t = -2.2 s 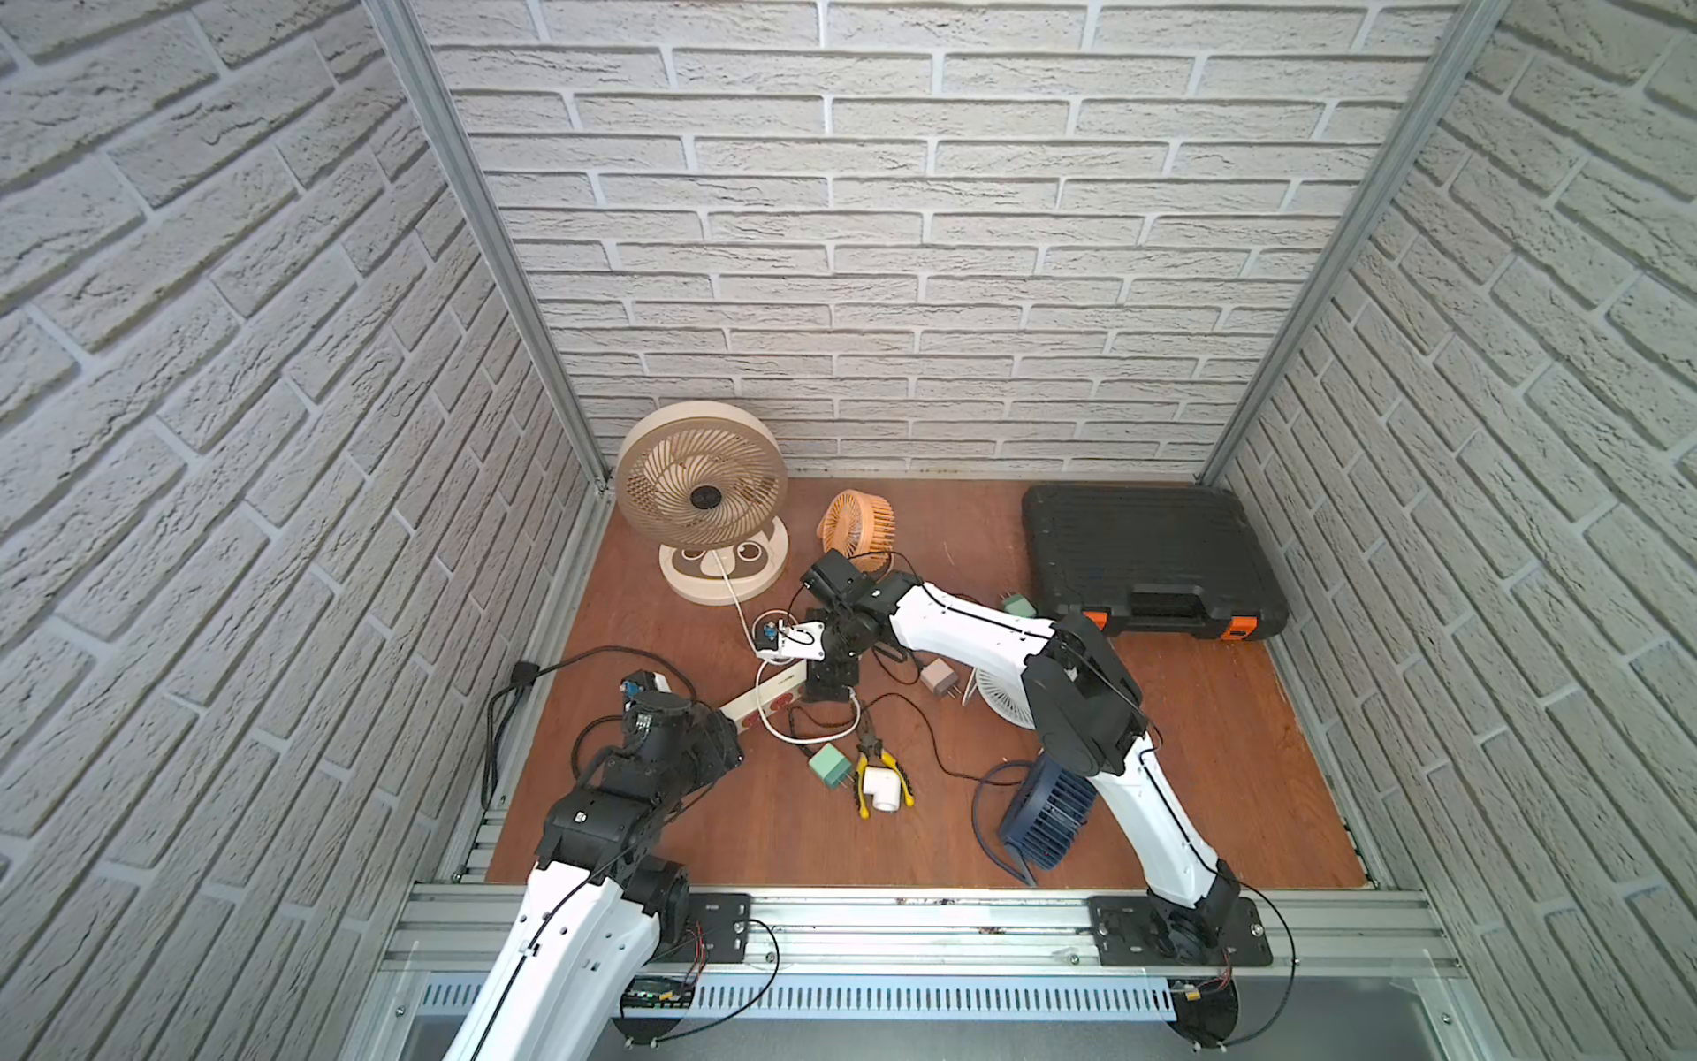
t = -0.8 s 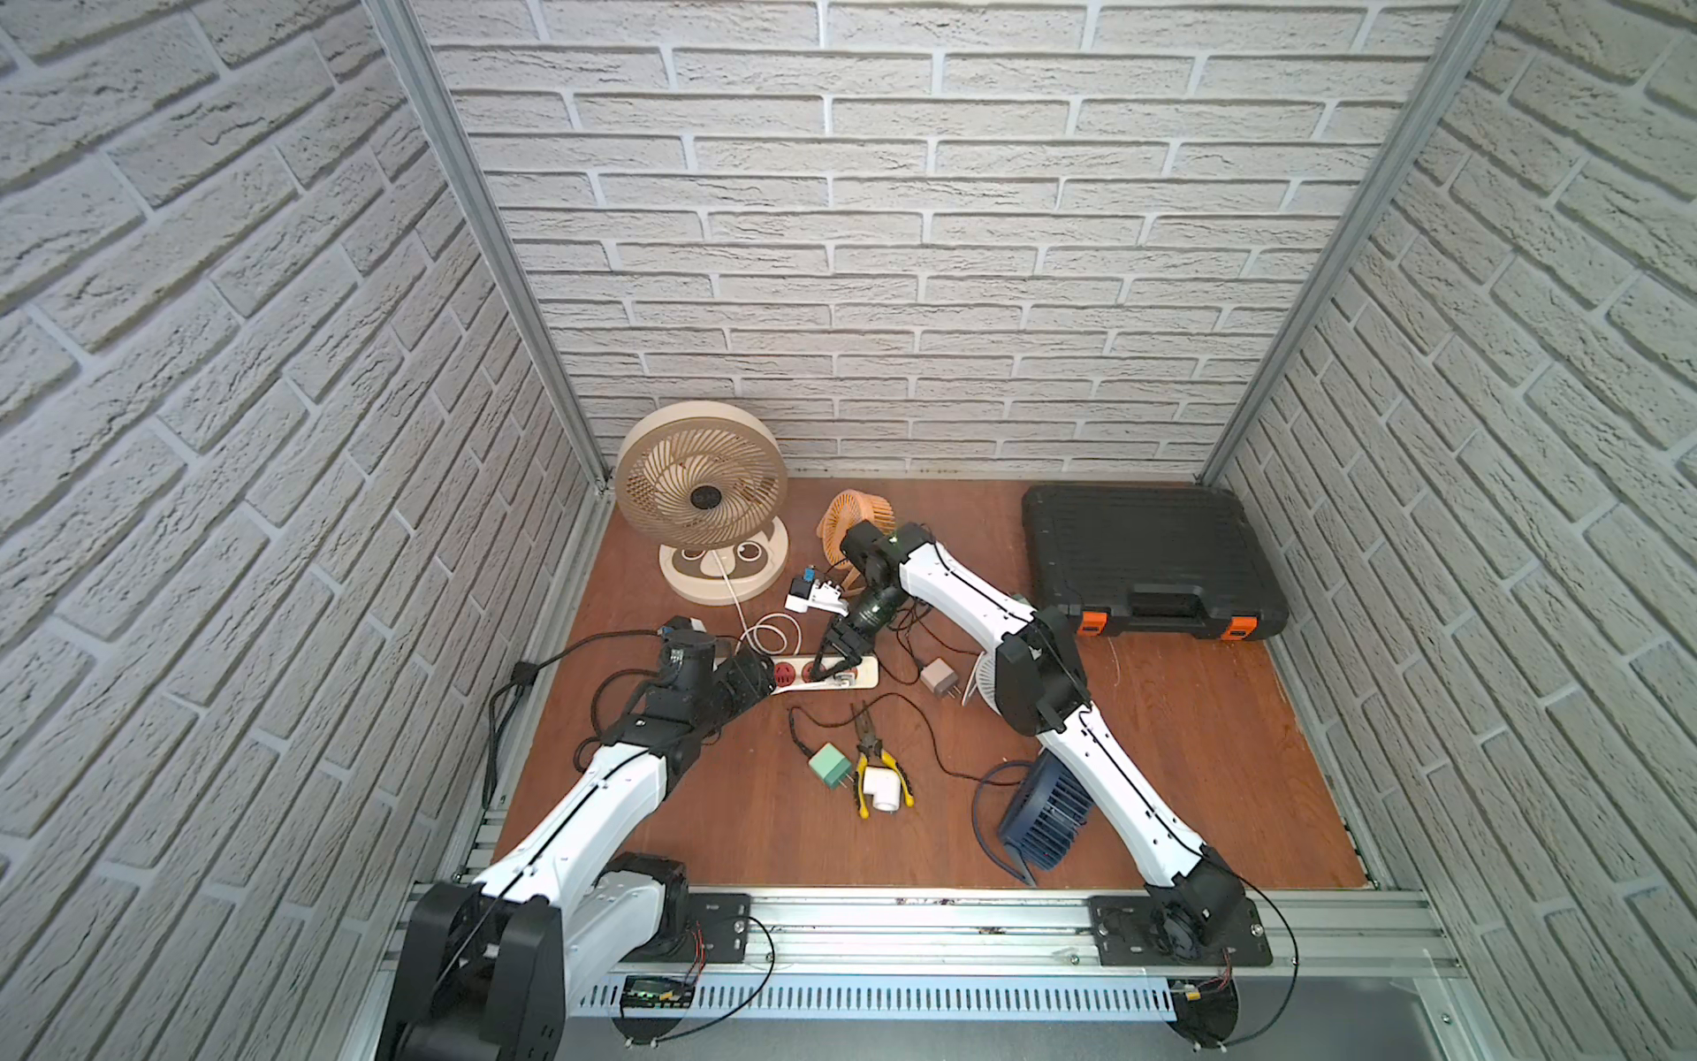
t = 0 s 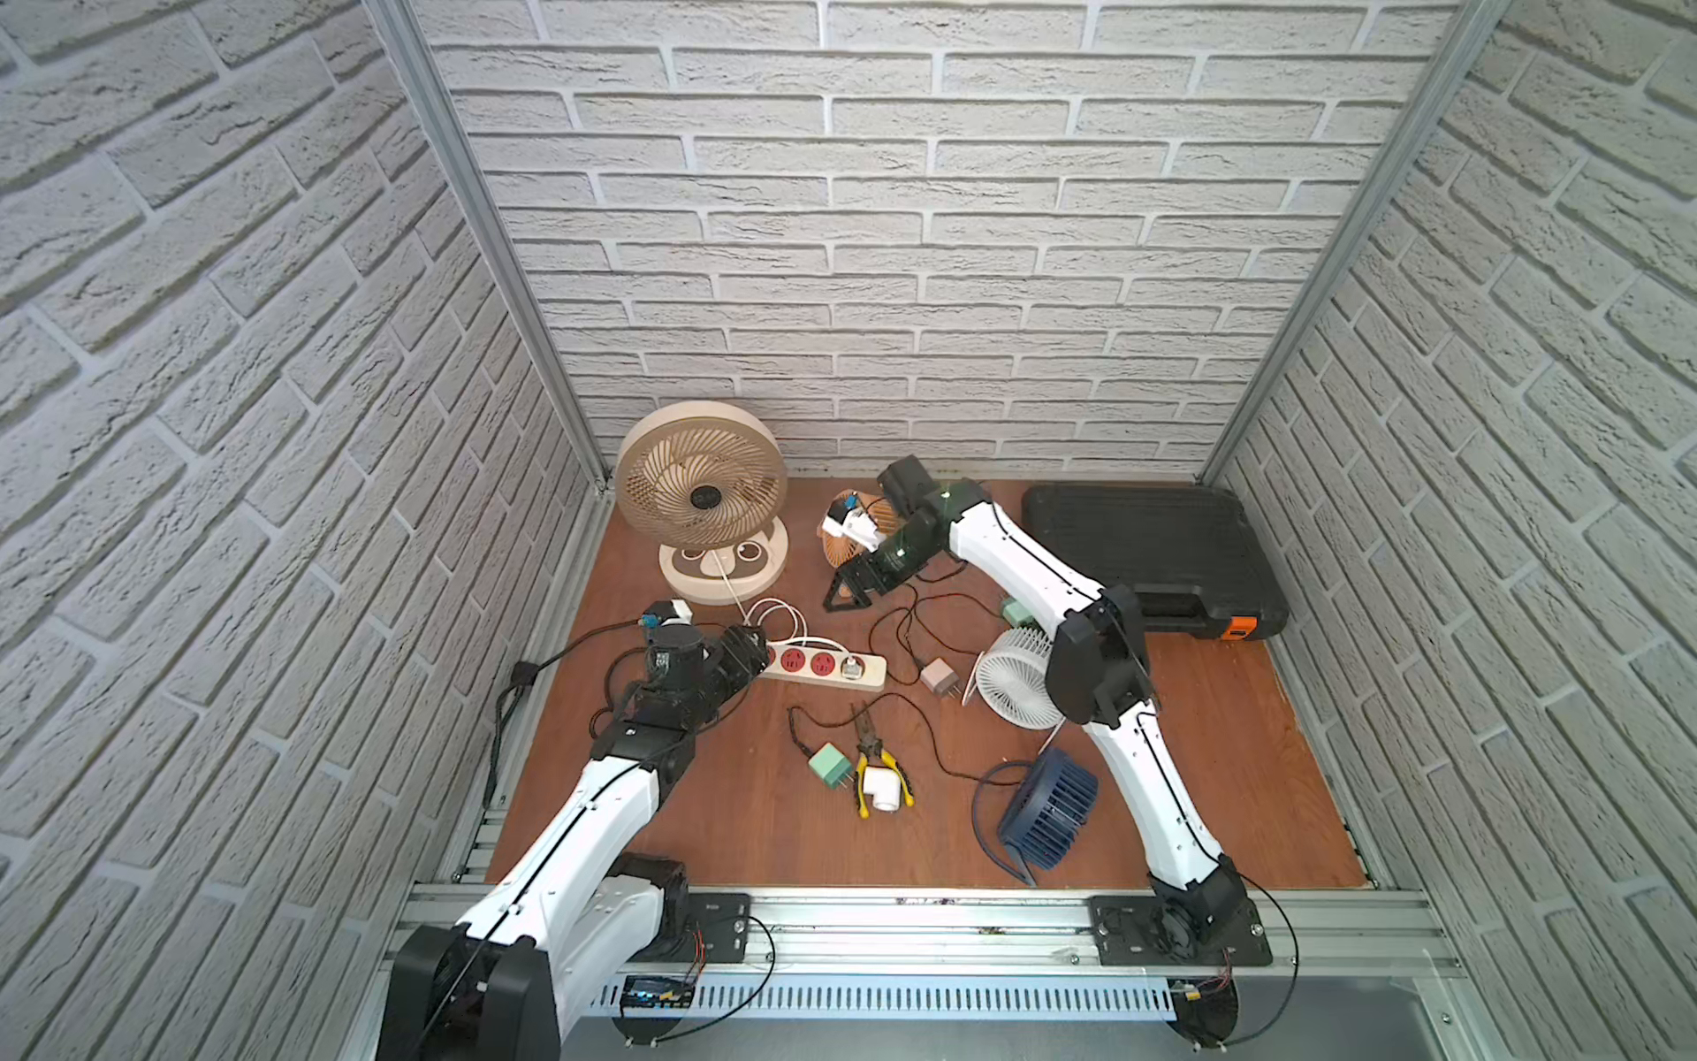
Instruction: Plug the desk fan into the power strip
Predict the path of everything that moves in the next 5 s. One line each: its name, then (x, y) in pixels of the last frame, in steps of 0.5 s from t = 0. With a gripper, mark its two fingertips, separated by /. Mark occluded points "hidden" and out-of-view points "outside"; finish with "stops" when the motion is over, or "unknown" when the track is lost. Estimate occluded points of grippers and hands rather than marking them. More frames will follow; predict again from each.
cream power strip with red sockets: (803, 663) (803, 663) (803, 663) (803, 663) (803, 663) (798, 663) (773, 663) stops
left gripper: (756, 637)/(766, 663) (739, 649)/(750, 680) (743, 687)/(750, 721) (744, 675)/(750, 707) (738, 622)/(747, 651) (750, 597)/(763, 627) (755, 649)/(763, 681) (777, 696)/(783, 733) (792, 719)/(798, 754) (804, 710)/(807, 737) (812, 697)/(812, 721)
right gripper: (825, 599)/(859, 605) (862, 604)/(887, 620) (864, 637)/(890, 653) (864, 644)/(888, 661) (869, 651)/(890, 670) (858, 665)/(879, 683) (835, 650)/(856, 667) (847, 640)/(870, 660) (860, 642)/(885, 664) (875, 664)/(904, 683) (883, 686)/(917, 703)

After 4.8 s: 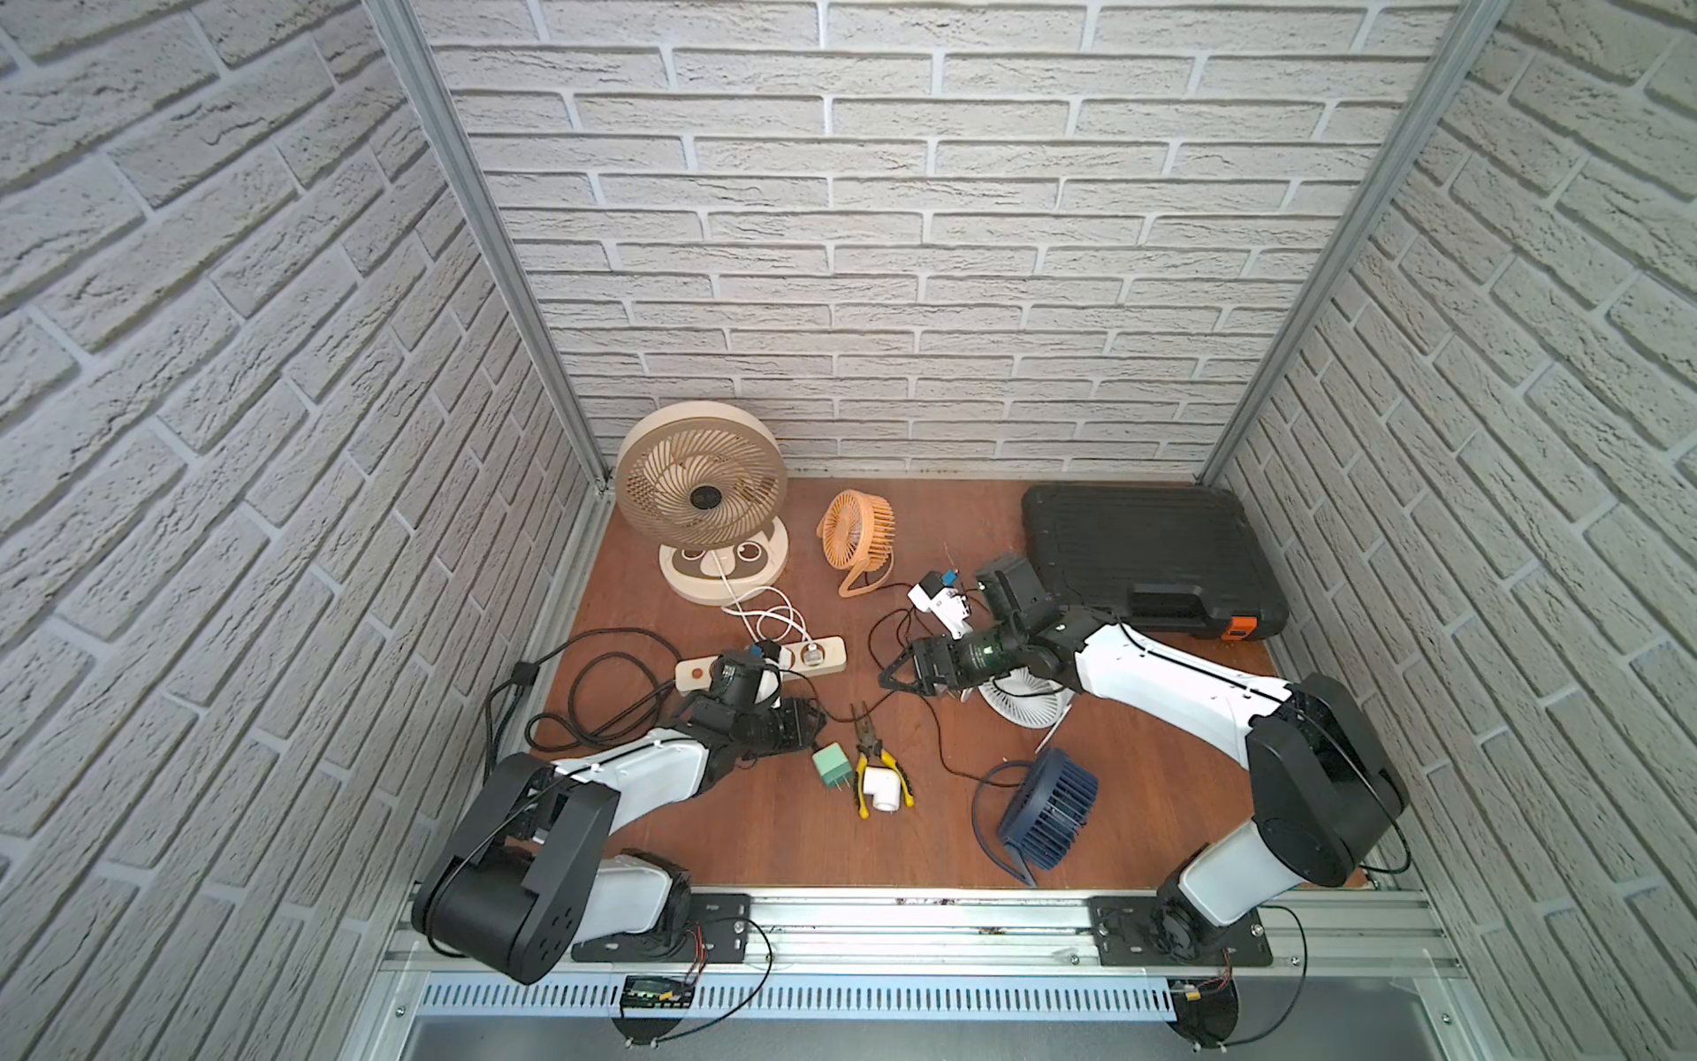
green plug adapter: (833, 764) (819, 729) (816, 704) (825, 712) (827, 714) (827, 714) (814, 698) (797, 678) (780, 658) (781, 639) (782, 638)
left gripper: (817, 708)/(817, 732) (806, 679)/(806, 703) (813, 662)/(809, 686) (831, 667)/(824, 696) (837, 668)/(827, 698) (838, 666)/(827, 695) (804, 652)/(798, 682) (761, 635)/(762, 666) (719, 618)/(726, 650) stops
right gripper: (883, 676)/(915, 692) (883, 701)/(919, 719) (856, 739)/(894, 756) (843, 696)/(872, 714) (838, 683)/(863, 699) (834, 692)/(855, 704) (817, 688)/(839, 694) (797, 680)/(821, 680) (777, 671)/(803, 666) (779, 650)/(807, 647) (780, 648)/(809, 646)

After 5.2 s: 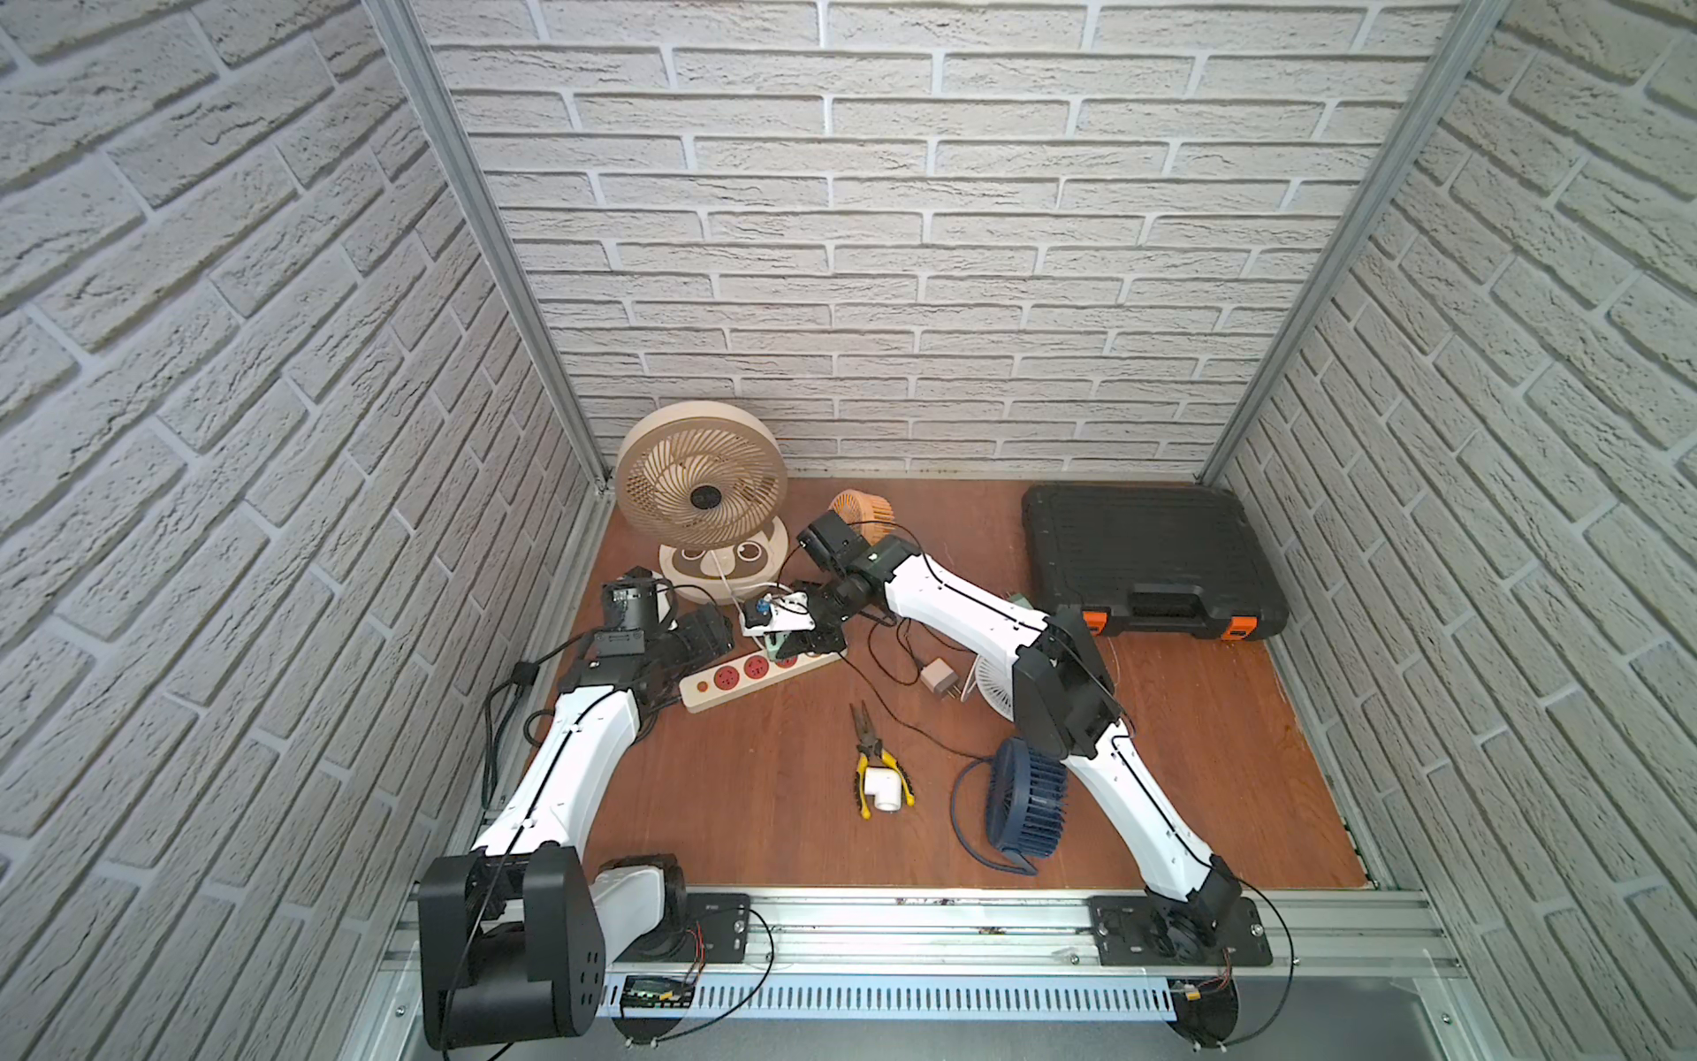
cream power strip with red sockets: (764, 671) (764, 671) (765, 674) (770, 689) (774, 698) (774, 698) (776, 698) (778, 698) (780, 698) (782, 700) (790, 709)
green plug adapter: (782, 642) (782, 645) (786, 650) (791, 664) (796, 676) (796, 677) (796, 681) (795, 686) (793, 690) (795, 692) (806, 702)
left gripper: (721, 613)/(732, 645) (724, 613)/(734, 645) (727, 613)/(735, 645) (729, 615)/(737, 648) (730, 616)/(738, 650) (733, 621)/(744, 656) (741, 639)/(752, 673) (748, 656)/(758, 691) (749, 668)/(759, 703) stops
right gripper: (780, 653)/(809, 650) (782, 655)/(811, 650) (786, 660)/(815, 655) (793, 674)/(820, 666) (796, 687)/(825, 680) (795, 688)/(827, 684) (794, 693)/(826, 693) (792, 698)/(824, 702) (791, 700)/(823, 708) (795, 704)/(827, 711) (808, 728)/(842, 734)

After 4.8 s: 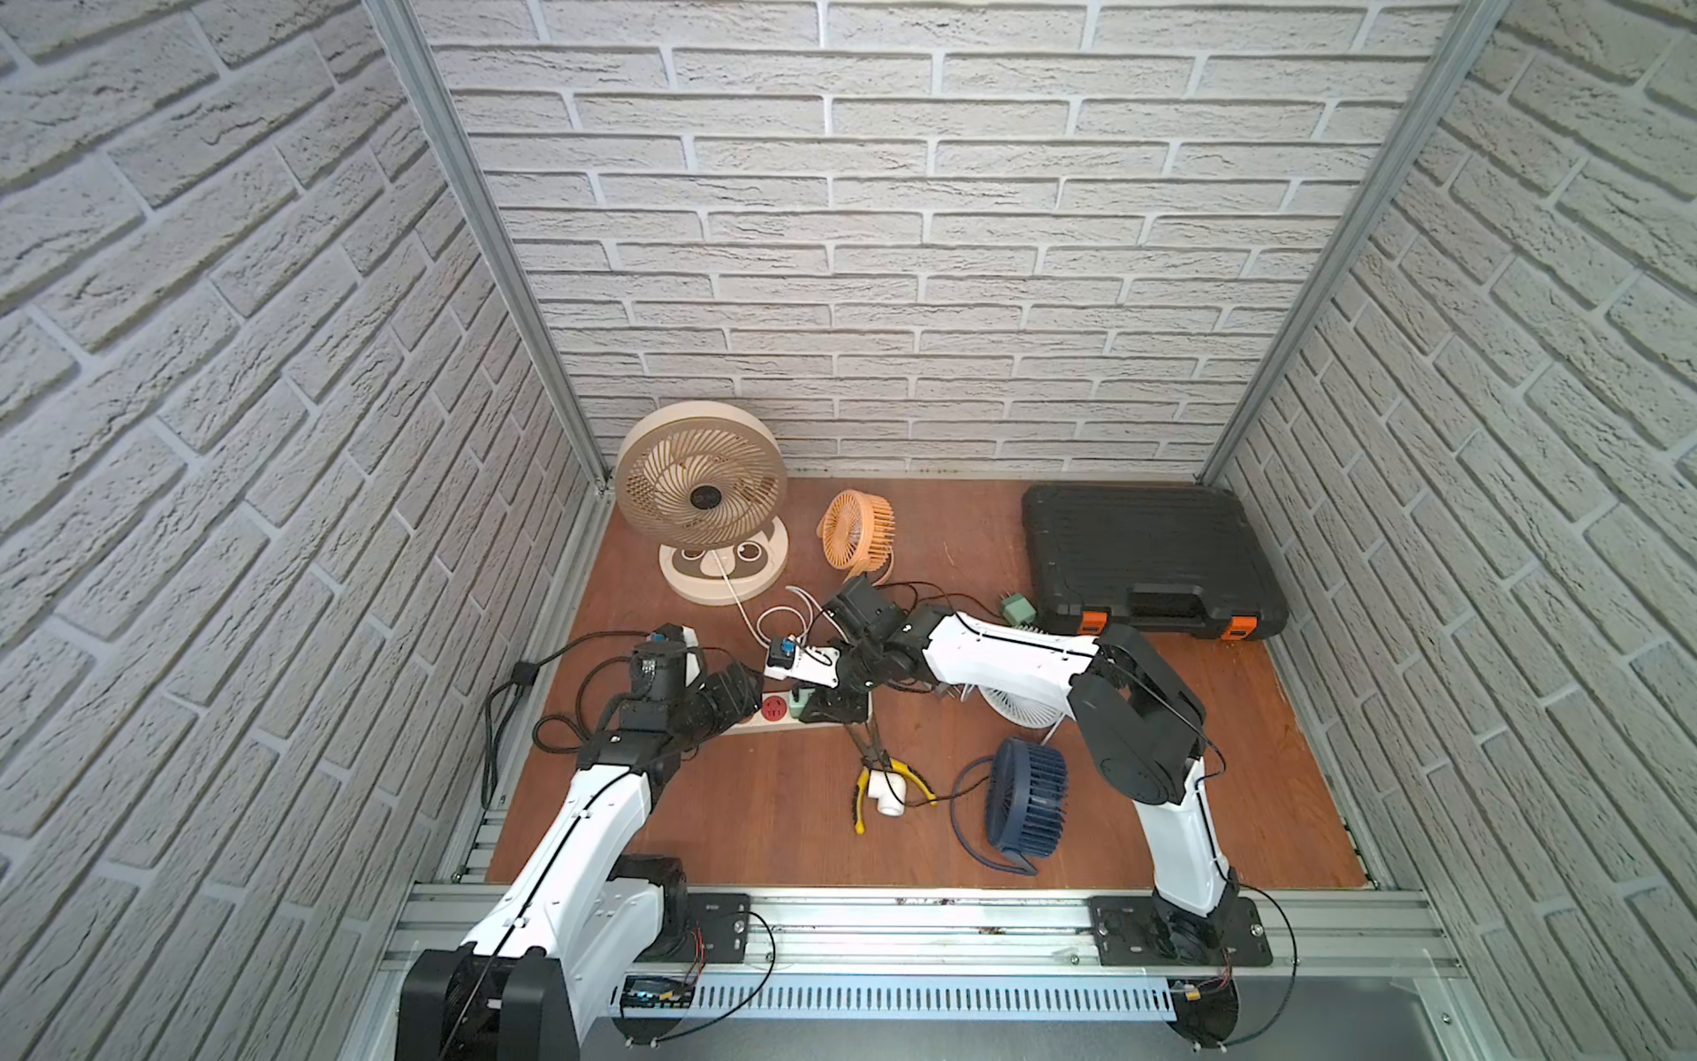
left gripper: (750, 671)/(761, 703) (753, 671)/(761, 703) (753, 671)/(764, 703) (753, 668)/(764, 700) (756, 668)/(766, 700) (756, 668)/(766, 700) (758, 668)/(769, 700) (771, 682)/(778, 714) (781, 701)/(786, 733) (785, 689)/(791, 721) (786, 680)/(795, 712)
right gripper: (803, 714)/(835, 719) (814, 751)/(851, 756) (811, 743)/(848, 751) (819, 780)/(859, 788) (814, 751)/(851, 764) (809, 719)/(843, 732) stops

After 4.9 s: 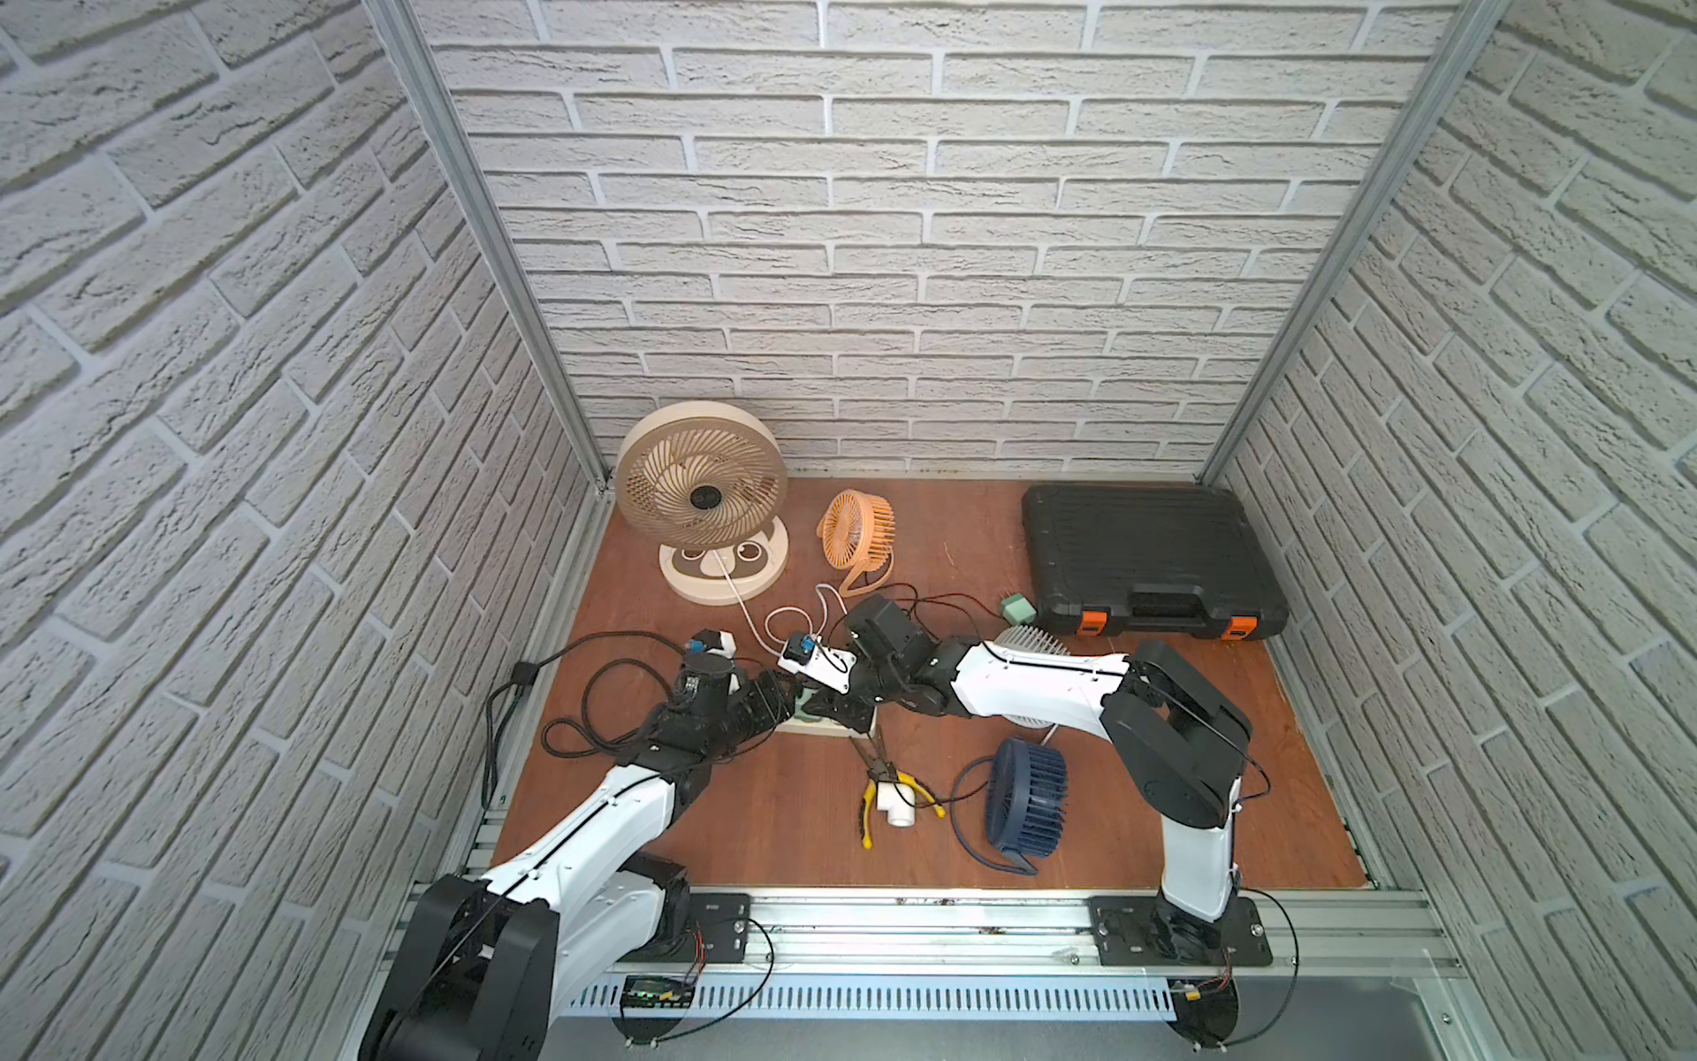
left gripper: (785, 676)/(796, 708) (790, 695)/(793, 729) (788, 715)/(790, 750) (786, 735)/(787, 771) (785, 752)/(784, 789) (783, 756)/(781, 795) (785, 756)/(782, 796) (788, 748)/(785, 785) (774, 743)/(774, 782) stops
right gripper: (803, 708)/(841, 724) (803, 708)/(841, 724) (802, 711)/(840, 728) (802, 714)/(839, 732) (802, 721)/(839, 739) (810, 744)/(847, 761) (814, 780)/(854, 793) (809, 753)/(851, 772) (912, 647)/(941, 671) (912, 672)/(941, 690) (913, 674)/(939, 692)

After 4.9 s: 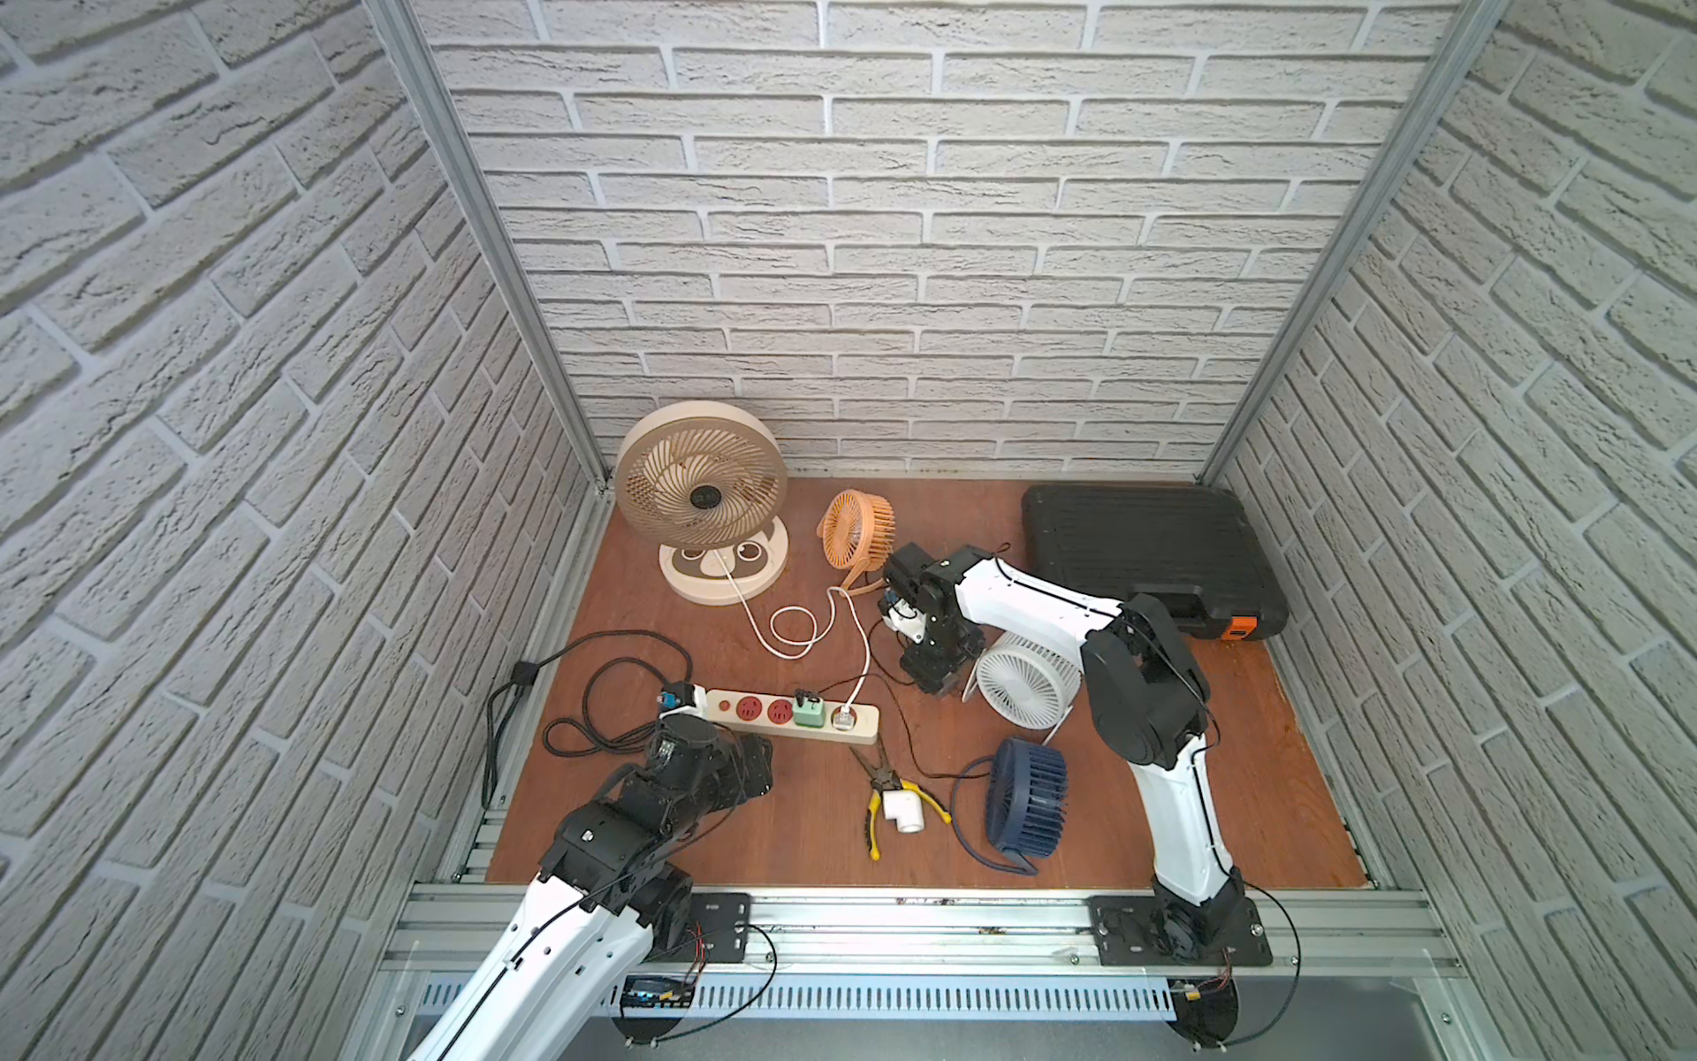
pink plug adapter: hidden hidden hidden (900, 639) (882, 641) (869, 637) (846, 619) (839, 610) (856, 617) (860, 627) (861, 638)
left gripper: (769, 743)/(769, 785) (777, 737)/(777, 782) (820, 713)/(807, 763) (863, 682)/(842, 735) (887, 653)/(869, 698) (873, 638)/(865, 669) (843, 622)/(846, 644) (831, 615)/(841, 630) (846, 622)/(854, 633) (848, 627)/(856, 640) (848, 631)/(854, 648)
right gripper: (912, 674)/(939, 692) (915, 674)/(939, 690) (903, 636)/(920, 653) (889, 616)/(903, 634) (876, 623)/(891, 641) (876, 622)/(890, 639) (885, 611)/(894, 626) (884, 601)/(891, 615) (868, 591)/(878, 609) (863, 601)/(873, 620) (860, 617)/(871, 635)

